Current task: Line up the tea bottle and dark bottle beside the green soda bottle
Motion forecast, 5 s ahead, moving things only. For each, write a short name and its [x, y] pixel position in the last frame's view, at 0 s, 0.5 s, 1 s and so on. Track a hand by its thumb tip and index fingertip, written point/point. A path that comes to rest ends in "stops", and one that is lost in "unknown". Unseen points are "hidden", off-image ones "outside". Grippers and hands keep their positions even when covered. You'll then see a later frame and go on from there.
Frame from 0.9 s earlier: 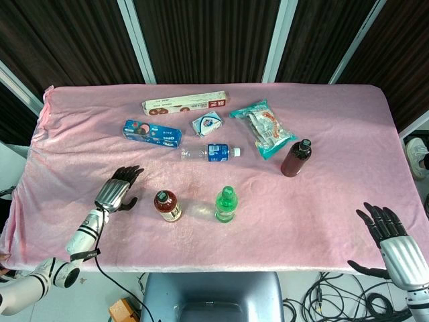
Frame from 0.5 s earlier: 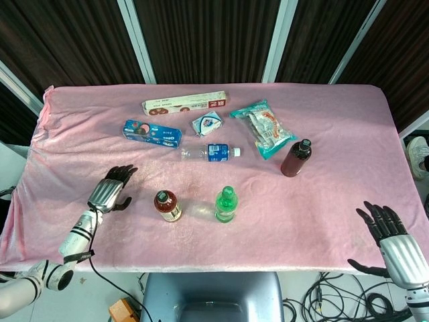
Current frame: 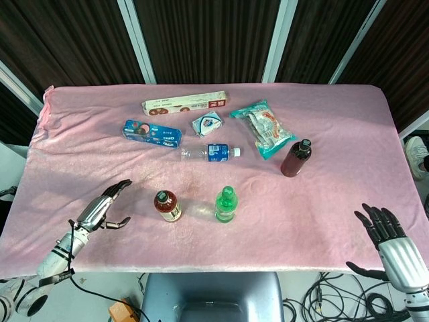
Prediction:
amber tea bottle with cream label: [168, 205] [168, 205] [168, 205] [169, 205] [177, 204] [195, 207] [201, 207] [201, 208] [200, 208] [204, 209] [204, 209]
left robot hand: [130, 217]/[132, 182] [157, 225]/[160, 188] [164, 220]/[167, 186] [172, 215]/[176, 193] [180, 214]/[184, 193] [199, 217]/[203, 195] [205, 217]/[208, 195] [204, 218]/[208, 196] [200, 220]/[197, 186] [176, 223]/[174, 182] [95, 223]/[86, 186]
right robot hand: [347, 263]/[355, 212] [351, 265]/[361, 213] [353, 264]/[364, 213] [354, 264]/[364, 213] [353, 264]/[363, 212] [356, 264]/[367, 212] [357, 264]/[368, 213] [356, 265]/[367, 213] [355, 264]/[366, 213] [353, 255]/[365, 204] [342, 209]/[359, 163]

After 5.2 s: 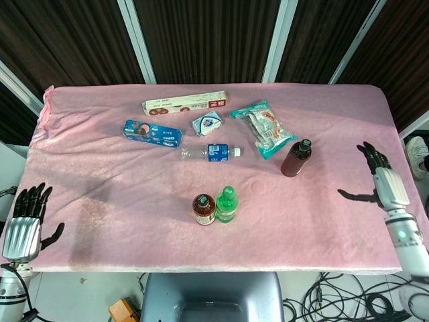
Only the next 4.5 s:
dark reddish-brown bottle: [296, 158] [292, 156] [295, 159] [296, 162] [279, 175] [265, 197] [258, 204] [254, 207] [254, 210] [252, 211]
left robot hand: [63, 223]/[52, 187] [62, 220]/[50, 184] [66, 221]/[56, 184] [66, 220]/[55, 184] [64, 219]/[54, 183] [65, 221]/[55, 185] [67, 222]/[58, 185] [68, 222]/[60, 186] [68, 224]/[60, 188] [66, 230]/[60, 193]
right robot hand: [338, 191]/[357, 146] [298, 160]/[313, 125] [292, 164]/[300, 139] [292, 165]/[295, 148] [273, 177]/[276, 160] [258, 202]/[261, 184] [250, 209]/[252, 191] [248, 213]/[248, 190] [265, 219]/[265, 185] [309, 229]/[310, 183]

